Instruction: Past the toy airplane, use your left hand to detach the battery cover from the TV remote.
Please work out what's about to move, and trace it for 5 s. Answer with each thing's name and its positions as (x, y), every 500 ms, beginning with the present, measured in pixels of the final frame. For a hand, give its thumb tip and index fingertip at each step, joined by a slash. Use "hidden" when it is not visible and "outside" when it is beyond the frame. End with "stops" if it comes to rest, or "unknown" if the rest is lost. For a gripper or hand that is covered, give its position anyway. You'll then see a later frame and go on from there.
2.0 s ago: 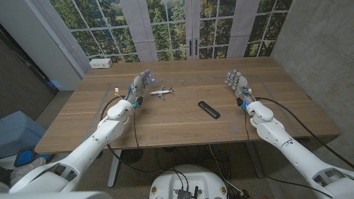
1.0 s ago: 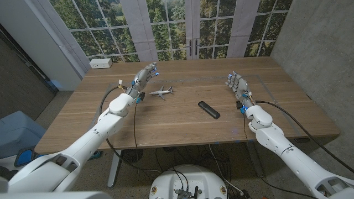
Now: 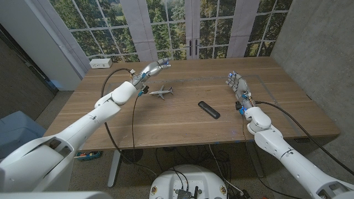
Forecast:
left robot hand: (170, 66)/(171, 59) (179, 67)/(180, 59) (185, 70)/(188, 61) (189, 73)/(193, 64) (192, 77)/(197, 67) (195, 82)/(201, 71) (196, 90)/(203, 77) (194, 95)/(204, 84) (193, 98)/(205, 87) (192, 100)/(205, 90) (193, 101)/(206, 92)
right robot hand: (230, 75)/(234, 72) (231, 75)/(236, 71) (233, 76)/(237, 72) (235, 77)/(240, 74) (237, 78)/(242, 75) (238, 78)/(243, 76) (240, 80)/(245, 77) stops

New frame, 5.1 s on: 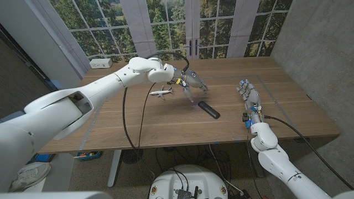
black TV remote: (209, 110) (209, 110) (209, 110) (209, 110) (209, 110) (209, 110) (210, 110) (209, 110) (205, 109) (204, 109) (201, 107)
black battery cover: (210, 110) (210, 110) (210, 110) (210, 110) (210, 110) (210, 110) (210, 111) (209, 111) (205, 110) (205, 109) (202, 107)
left robot hand: (193, 102)/(206, 93) (195, 104)/(209, 96) (196, 106)/(209, 100) (197, 107)/(210, 102) (198, 108)/(210, 104) (199, 108)/(210, 104) (201, 108)/(210, 104) (201, 107)/(210, 105) (199, 104)/(210, 105) (199, 104)/(209, 105) (196, 103)/(206, 104)
right robot hand: (241, 82)/(247, 80) (242, 83)/(248, 80) (244, 84)/(251, 81) stops

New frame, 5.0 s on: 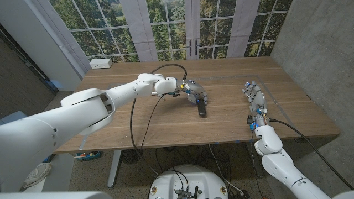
black TV remote: (201, 107) (201, 102) (201, 97) (201, 92) (202, 87) (202, 82) (203, 78) (205, 77) (206, 76) (208, 76) (209, 76)
black battery cover: (202, 107) (202, 102) (202, 97) (202, 92) (202, 87) (203, 82) (203, 78) (205, 76) (207, 76) (208, 75) (210, 75)
left robot hand: (196, 103)/(206, 104) (196, 100)/(206, 100) (195, 97)/(205, 96) (195, 95)/(205, 92) (195, 90)/(205, 86) (196, 86)/(205, 80) (197, 82)/(206, 76) (198, 81)/(207, 75) (199, 80)/(209, 74) (200, 80)/(210, 74) (202, 79)/(212, 73)
right robot hand: (247, 84)/(254, 81) (247, 84)/(254, 81) (246, 83)/(253, 80) (246, 83)/(253, 80) (244, 81)/(250, 78) (241, 79)/(246, 76) (238, 78)/(244, 75) (235, 79)/(242, 71) (228, 80)/(236, 68) (224, 81)/(229, 66) (219, 81)/(221, 65)

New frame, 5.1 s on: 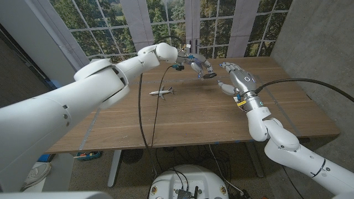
right robot hand: (218, 81)/(220, 65) (215, 82)/(213, 66) (213, 82)/(210, 68) (212, 81)/(209, 70) (211, 81)/(209, 73) (211, 82)/(209, 74) (212, 82)/(209, 75) (212, 83)/(209, 75) (213, 83)/(210, 75) stops

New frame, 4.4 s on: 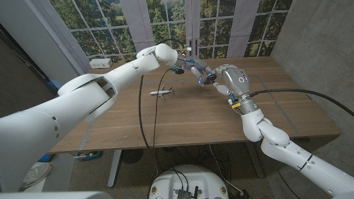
black TV remote: (210, 80) (210, 79) (210, 79) (209, 79) (209, 79) (210, 80) (210, 80) (209, 81) (207, 83) (206, 85) (204, 87)
black battery cover: (211, 78) (211, 78) (212, 78) (216, 76) (220, 83) (238, 97) (266, 112) hidden hidden hidden hidden
left robot hand: (202, 86)/(211, 76) (202, 85)/(211, 76) (202, 85)/(211, 76) (201, 85)/(211, 76) (201, 85)/(211, 76) (201, 85)/(211, 76) (201, 85)/(212, 77) (200, 86)/(211, 79) (199, 86)/(209, 81) (197, 87)/(208, 83) (196, 87)/(206, 85)
right robot hand: (213, 83)/(210, 75) (212, 83)/(212, 74) (211, 82)/(213, 74) (213, 79)/(215, 72) (216, 76)/(216, 72) (217, 73)/(218, 69) (219, 70)/(221, 63) (220, 68)/(224, 60) (222, 68)/(225, 59) (225, 68)/(226, 58) (227, 68)/(226, 57)

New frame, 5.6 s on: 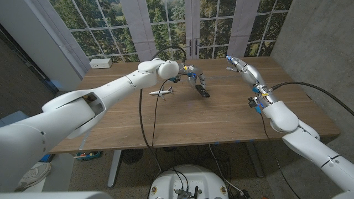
black TV remote: (202, 91) (200, 93) (197, 95) (195, 96) (193, 98) (194, 98) (197, 95) stops
left robot hand: (194, 89)/(205, 88) (192, 90)/(202, 90) (190, 91)/(199, 92) (187, 92)/(197, 93) (185, 94)/(195, 94) (186, 96)/(195, 93) (186, 99)/(194, 91) (191, 91)/(194, 83) (195, 84)/(194, 75) (198, 76)/(194, 67) (197, 70)/(192, 64)

